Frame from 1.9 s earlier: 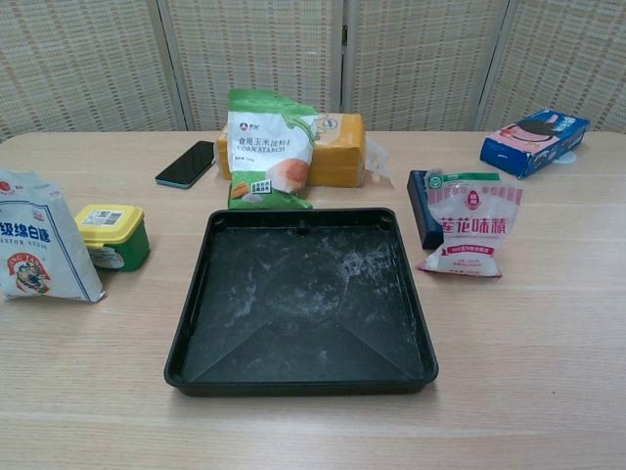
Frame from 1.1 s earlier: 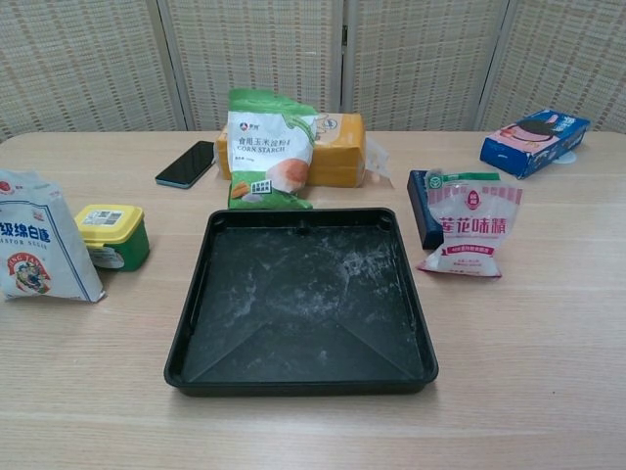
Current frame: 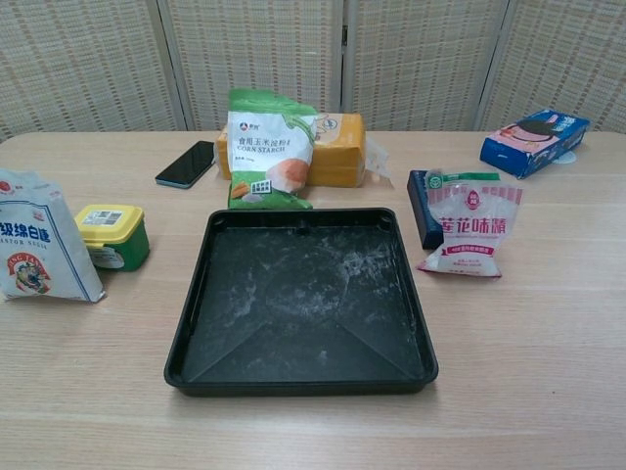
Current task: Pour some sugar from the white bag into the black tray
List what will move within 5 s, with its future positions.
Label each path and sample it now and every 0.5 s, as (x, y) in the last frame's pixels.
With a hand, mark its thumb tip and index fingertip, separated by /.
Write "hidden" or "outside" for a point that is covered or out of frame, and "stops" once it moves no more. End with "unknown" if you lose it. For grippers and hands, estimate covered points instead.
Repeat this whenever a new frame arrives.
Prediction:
white sugar bag: (29, 239) (29, 239) (31, 240) (41, 243) (35, 249) (31, 260) (37, 244) (67, 173) (160, 143) (197, 166) (206, 180)
five-fingered robot hand: outside outside (14, 294)/(4, 250) (44, 291)/(25, 251) (52, 287)/(38, 255) (53, 295)/(45, 266) (50, 280)/(51, 251) (74, 217)/(87, 187) (147, 186)/(163, 149) (173, 185)/(185, 135) (178, 189)/(189, 138)

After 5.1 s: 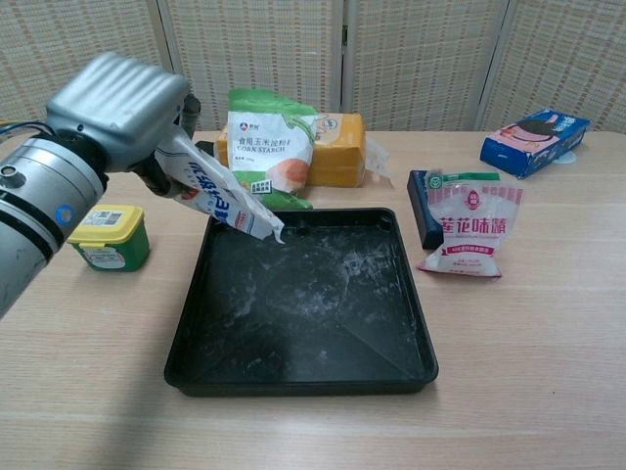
white sugar bag: (207, 182) (193, 211) (179, 213) (114, 210) (74, 252) (63, 278) (68, 260) (64, 235) (39, 230) (20, 225) (18, 224)
five-fingered robot hand: (179, 190)/(190, 139) (170, 186)/(187, 143) (163, 196)/(175, 156) (131, 232)/(125, 197) (94, 269)/(86, 241) (84, 287)/(68, 258) (70, 266)/(54, 246) (36, 228)/(20, 220) (15, 220)/(0, 213) outside outside

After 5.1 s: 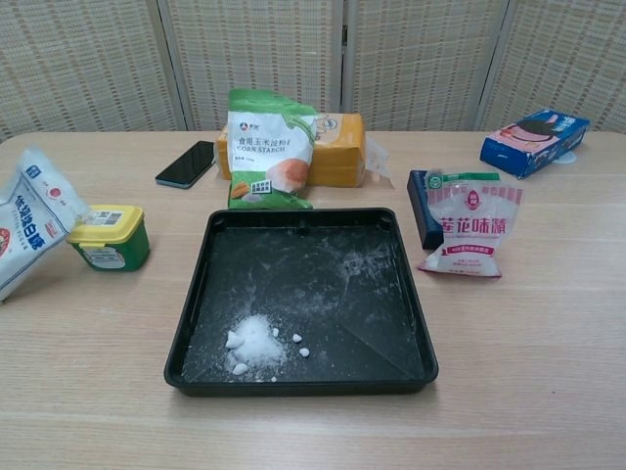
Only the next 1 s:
white sugar bag: (18, 223) (22, 241) (22, 241)

